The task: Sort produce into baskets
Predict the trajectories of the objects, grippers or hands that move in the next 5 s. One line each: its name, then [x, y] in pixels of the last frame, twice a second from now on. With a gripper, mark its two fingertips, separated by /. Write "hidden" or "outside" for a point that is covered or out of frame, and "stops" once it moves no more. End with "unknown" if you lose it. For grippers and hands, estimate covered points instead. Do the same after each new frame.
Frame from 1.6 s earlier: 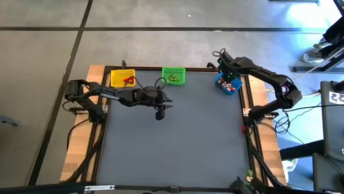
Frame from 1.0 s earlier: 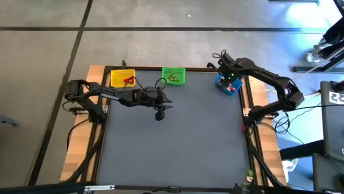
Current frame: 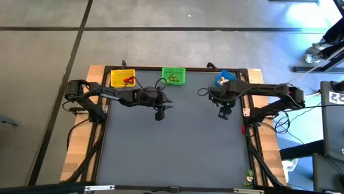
red chili pepper: [243, 129] [243, 129] [243, 129] [243, 129] [243, 129] [243, 129] [244, 131] [245, 135] [245, 139] [245, 141] hidden
robot's right gripper: [226, 112]/[228, 106] [229, 122]/[232, 115] [236, 133]/[237, 127] [236, 132]/[237, 125] [243, 134]/[242, 127] [246, 133]/[244, 127] [245, 131]/[244, 129] [231, 134]/[231, 133] [232, 134]/[232, 133] [242, 145]/[242, 135] [247, 145]/[247, 133]

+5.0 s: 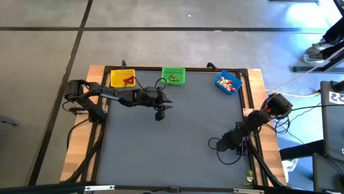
robot's left gripper: [172, 103]/[173, 107] [172, 103]/[173, 107] [172, 103]/[173, 107] [173, 103]/[173, 107] [174, 102]/[174, 106] [174, 99]/[174, 103] [173, 100]/[174, 104] [173, 100]/[174, 104] [173, 100]/[174, 104] [174, 100]/[174, 104] [179, 112]/[179, 116]
robot's right gripper: [247, 145]/[247, 133] [245, 143]/[245, 137] [244, 141]/[244, 139] [227, 140]/[227, 138] [200, 126]/[201, 125] [187, 114]/[187, 113] [180, 113]/[180, 112] [179, 117]/[181, 111] [185, 121]/[186, 114] [186, 117]/[187, 115] [186, 115]/[186, 115]

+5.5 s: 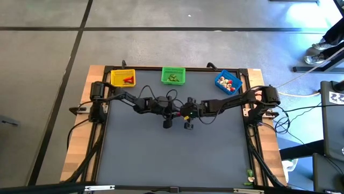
red chili pepper: [179, 114] [178, 113] [168, 103] [163, 98] hidden [131, 77] hidden hidden hidden hidden hidden
robot's left gripper: [180, 112]/[180, 116] [180, 114]/[180, 115] [174, 109]/[174, 111] [153, 87]/[154, 89] [130, 75]/[131, 77] [124, 76]/[128, 78] [139, 75]/[143, 79] [157, 80]/[159, 85] [160, 83]/[162, 89] [161, 84]/[163, 89] [163, 86]/[165, 91]
robot's right gripper: [181, 114]/[181, 114] [181, 116]/[181, 113] [193, 121]/[194, 115] [199, 121]/[201, 115] [199, 121]/[201, 115] [197, 121]/[200, 115] [197, 122]/[199, 116] [213, 141]/[214, 135] [230, 159]/[230, 152] [242, 169]/[243, 162] [249, 176]/[249, 169]

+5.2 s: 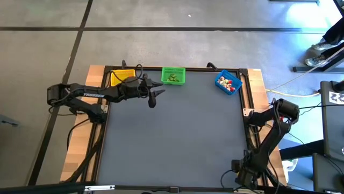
green brussels sprout: hidden hidden hidden hidden hidden [177, 78] [169, 79] stops
robot's right gripper: [250, 176]/[250, 168] [249, 173]/[249, 171] [237, 163]/[237, 162] [213, 129]/[213, 129] [189, 97]/[189, 96] [179, 77]/[180, 76] [178, 79]/[183, 75] [199, 124]/[200, 118] [231, 163]/[232, 156] [244, 180]/[245, 173] [241, 185]/[242, 178]

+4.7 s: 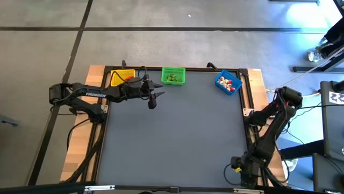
green chili pepper: hidden hidden hidden hidden hidden hidden hidden hidden [179, 109] [175, 107] [173, 106]
robot's left gripper: [163, 87]/[165, 92] [163, 87]/[165, 92] [163, 87]/[165, 92] [163, 87]/[165, 92] [163, 87]/[165, 93] [163, 87]/[165, 92] [162, 86]/[164, 94] [165, 94]/[167, 102] [169, 97]/[171, 106] [174, 102]/[174, 110] [175, 103]/[175, 111]
robot's right gripper: [245, 182]/[246, 174] [242, 189]/[244, 181] [243, 187]/[245, 181] [243, 185]/[243, 184] [222, 175]/[223, 173] [208, 160]/[208, 159] [198, 134]/[198, 133] [190, 118]/[190, 117] [182, 112]/[182, 111] [175, 107]/[175, 105] [172, 105]/[172, 104]

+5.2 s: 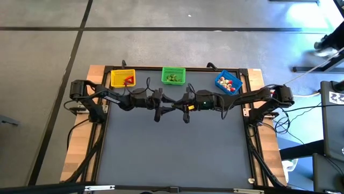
green chili pepper: [173, 106] [173, 105] [167, 97] hidden hidden hidden hidden hidden hidden hidden hidden
robot's left gripper: [176, 102]/[175, 109] [175, 106]/[175, 106] [172, 101]/[172, 102] [151, 83]/[151, 83] [135, 77]/[136, 77] [131, 78]/[133, 80] [135, 77]/[138, 81] [150, 83]/[152, 88] [154, 81]/[156, 86] stops
robot's right gripper: [172, 105]/[172, 104] [172, 105]/[172, 103] [177, 106]/[178, 99] [191, 111]/[192, 104] [191, 112]/[192, 106] [191, 113]/[193, 106] [193, 120]/[195, 114] [209, 152]/[210, 146] [239, 176]/[240, 168] [252, 187]/[251, 179] [253, 184]/[254, 179]

